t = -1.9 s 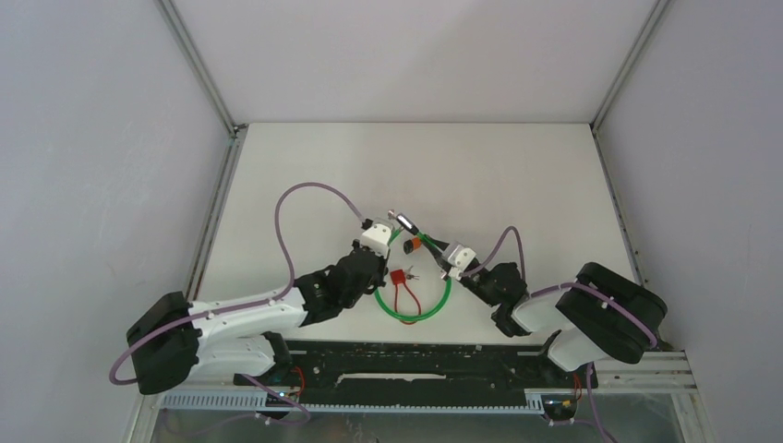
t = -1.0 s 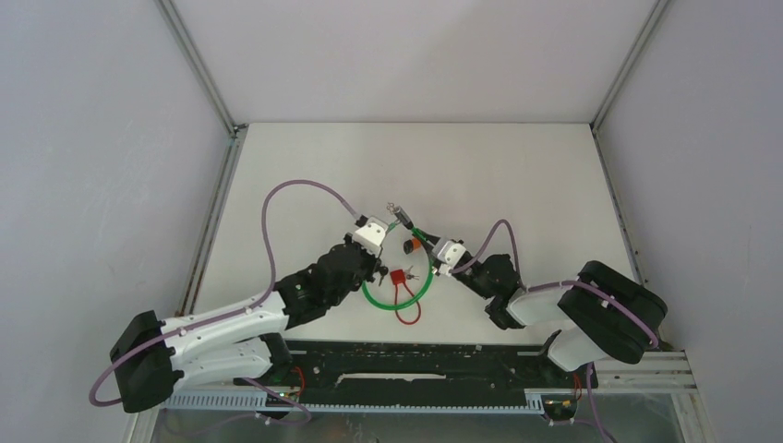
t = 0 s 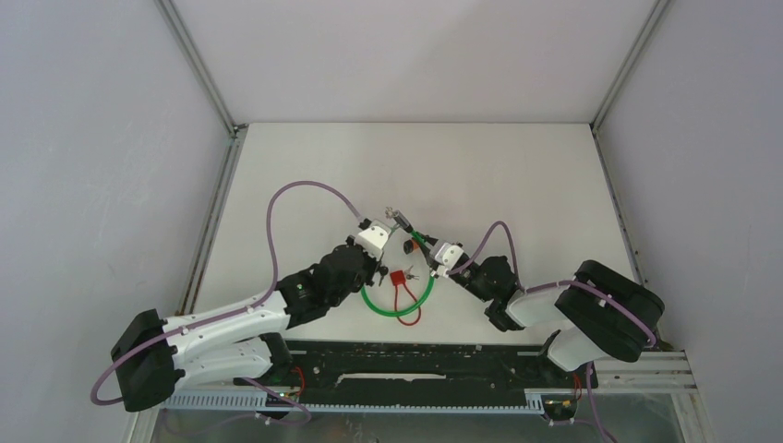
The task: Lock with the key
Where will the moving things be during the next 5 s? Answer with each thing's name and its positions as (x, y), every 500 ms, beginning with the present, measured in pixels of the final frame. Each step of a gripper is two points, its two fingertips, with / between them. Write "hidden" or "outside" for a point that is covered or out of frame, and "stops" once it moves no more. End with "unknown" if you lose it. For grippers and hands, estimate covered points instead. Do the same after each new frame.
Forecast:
green cable lock: (399, 268) (401, 269) (403, 270) (406, 272) (407, 273) (408, 273) (407, 286) (407, 290) (409, 301) (411, 312) (412, 314)
red cable padlock: (405, 295) (406, 295) (407, 295) (411, 296) (413, 297) (415, 297) (417, 302) (418, 304) (426, 310) (435, 317) (438, 318)
silver key bunch: (389, 212) (393, 214) (398, 217) (402, 220) (403, 221) (402, 221) (398, 236) (395, 242) (384, 258) (372, 274) (369, 277)
robot's left gripper: (379, 251)/(379, 251) (382, 251)/(383, 252) (388, 255)/(388, 255) (392, 258)/(392, 258) (392, 259)/(392, 259) (389, 259)/(389, 259) (388, 246)/(399, 255) (387, 237)/(409, 254) (350, 238)/(376, 260) (347, 240)/(359, 270) (371, 271)/(371, 294)
robot's right gripper: (412, 237)/(413, 234) (410, 239)/(415, 233) (411, 239)/(417, 231) (412, 238)/(419, 229) (414, 235)/(419, 230) (417, 234)/(418, 232) (411, 239)/(412, 238) (412, 240)/(413, 238) (413, 239)/(414, 237) (397, 264)/(398, 262) (395, 269)/(395, 268)

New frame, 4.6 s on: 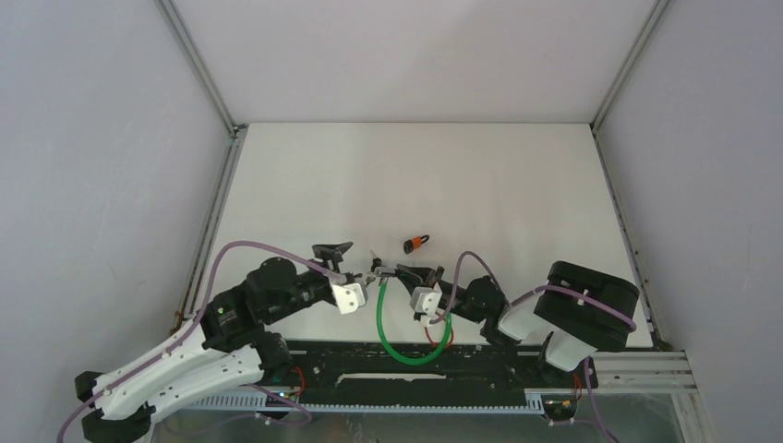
robot's left gripper: (355, 245)/(363, 273) (372, 276)/(372, 296) (369, 274)/(369, 287) (372, 277)/(372, 284) (373, 278)/(373, 281) (375, 274)/(375, 274) (380, 267)/(380, 267) (385, 264)/(385, 264) (387, 262)/(387, 262) (386, 261)/(386, 261) (376, 267)/(391, 264)

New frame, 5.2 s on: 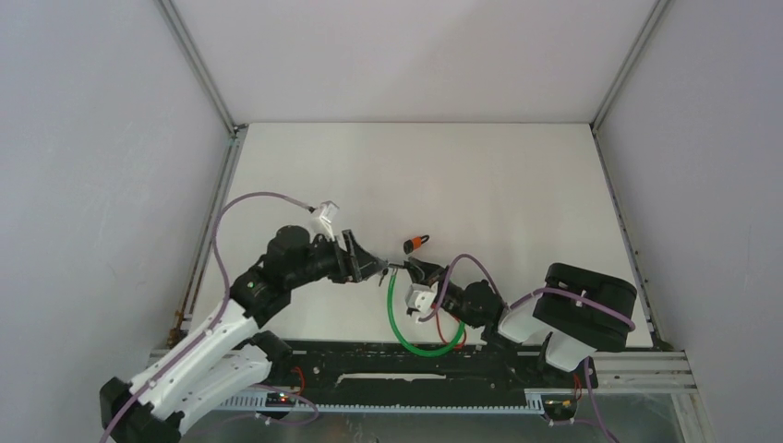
green cable lock: (423, 308) (414, 287) (410, 286) (410, 284) (411, 283) (414, 281) (417, 278) (419, 274) (413, 272) (404, 277) (400, 281)
red cable padlock: (449, 318) (439, 318) (434, 319) (433, 319) (432, 319) (434, 319) (437, 316) stops
silver key bunch: (383, 269) (396, 232) (396, 230) (398, 228) (400, 228) (402, 226) (405, 222) (407, 218) (405, 216) (397, 222) (390, 226)
robot's left gripper: (368, 264)/(385, 264) (361, 263)/(378, 271) (377, 262)/(392, 269) (390, 260)/(394, 262) (395, 259)/(397, 259) (398, 256)/(398, 256) (401, 251)/(402, 252) (403, 246)/(405, 246) (401, 242)/(402, 242) (389, 251)/(390, 251) (384, 255)/(385, 255)
robot's right gripper: (406, 260)/(407, 258) (416, 242)/(418, 240) (414, 242)/(416, 241) (414, 242)/(415, 240) (416, 242)/(418, 240) (419, 241)/(420, 240) (422, 239)/(423, 238) (424, 236)/(426, 235) (424, 233)/(425, 231) (415, 237)/(416, 236) (410, 240)/(411, 239)

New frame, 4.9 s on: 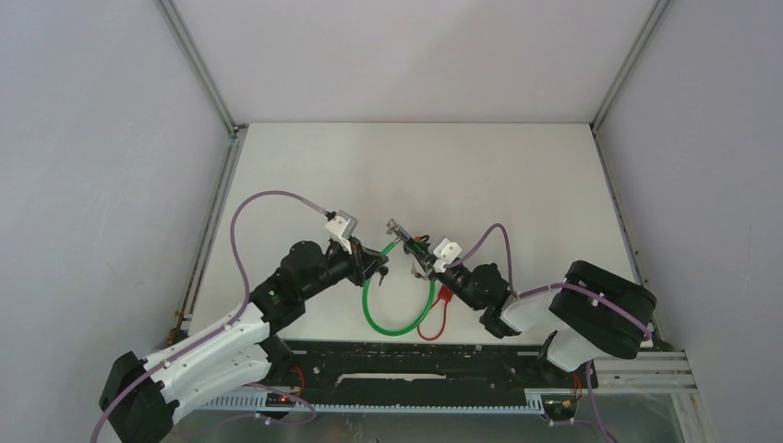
green cable lock: (400, 281) (398, 281) (404, 281) (405, 287) (405, 292) (407, 302) (409, 311) stops
red cable padlock: (436, 311) (436, 311) (442, 310) (445, 310) (448, 311) (452, 311) stops
silver key bunch: (390, 226) (389, 226) (394, 224) (389, 233) (382, 242) (376, 256) (373, 269) (372, 270) (370, 272) (368, 277) (365, 278)
robot's left gripper: (384, 255)/(385, 256) (381, 255)/(382, 255) (389, 253)/(389, 253) (395, 241)/(399, 243) (361, 229)/(379, 239) (365, 251)/(375, 263) (372, 274)/(377, 283) (369, 270)/(373, 276) (369, 269)/(373, 273) (372, 271)/(372, 271) (369, 268)/(369, 268)
robot's right gripper: (410, 241)/(411, 239) (407, 239)/(409, 238) (412, 243)/(413, 241) (418, 236)/(420, 234) (410, 244)/(411, 243) (397, 262)/(398, 260) (394, 268)/(394, 266) stops

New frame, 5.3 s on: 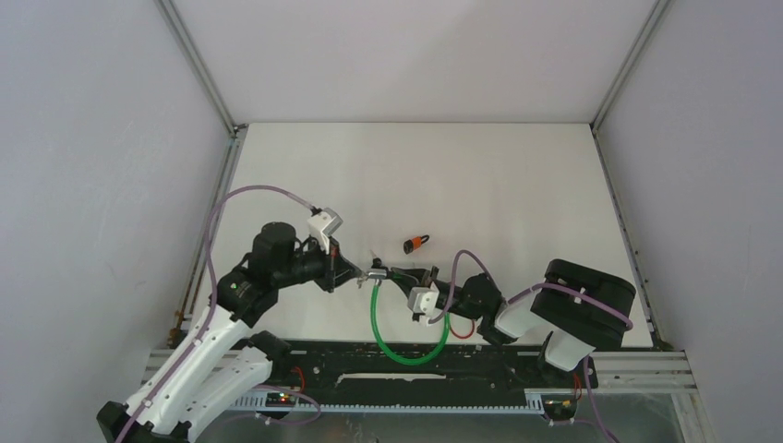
green cable lock: (406, 314) (410, 312) (410, 311) (410, 311) (410, 311) (411, 311) (412, 312) (406, 310) (400, 307) (402, 301) (412, 298)
silver key bunch: (362, 278) (368, 274) (368, 272) (369, 272) (369, 272) (370, 272) (371, 274) (363, 274) (357, 271) (364, 256) (375, 249)
robot's left gripper: (359, 270)/(359, 270) (346, 261)/(346, 261) (357, 260)/(369, 274) (365, 255)/(375, 264) (369, 261)/(377, 268) (372, 264)/(376, 268) (376, 268)/(376, 268) (365, 268)/(365, 268) (358, 261)/(358, 261) (345, 259)/(345, 259) (326, 248)/(330, 251)
robot's right gripper: (390, 271)/(390, 269) (394, 267)/(395, 265) (394, 267)/(395, 266) (394, 268)/(395, 266) (394, 268)/(395, 266) (394, 268)/(395, 266) (395, 268)/(396, 266) (390, 266)/(391, 264) (384, 259)/(385, 257) (382, 258)/(382, 256) (402, 251)/(403, 250)

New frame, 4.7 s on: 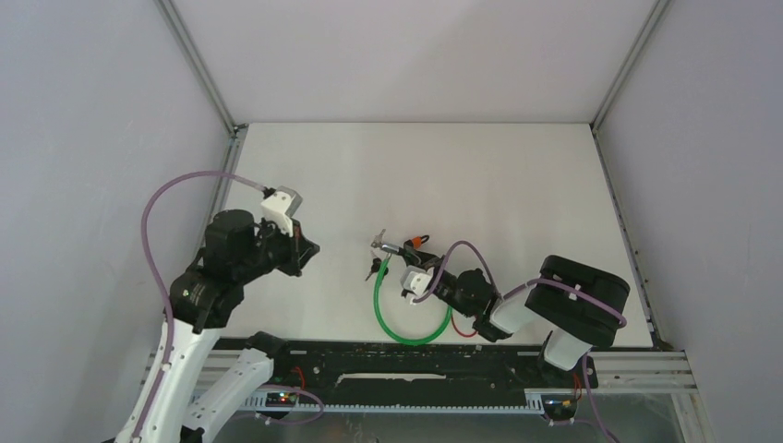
silver key bunch: (378, 241) (372, 256) (372, 259) (373, 259) (373, 260) (373, 260) (372, 262) stops
robot's left gripper: (320, 247)/(320, 247) (335, 251)/(345, 258) (363, 255)/(373, 262) (363, 247)/(374, 251) (369, 252)/(376, 255) (374, 255)/(375, 255) (376, 256)/(376, 256) (369, 261)/(369, 261) (355, 265)/(355, 265) (331, 265)/(334, 264) (350, 248)/(368, 249)

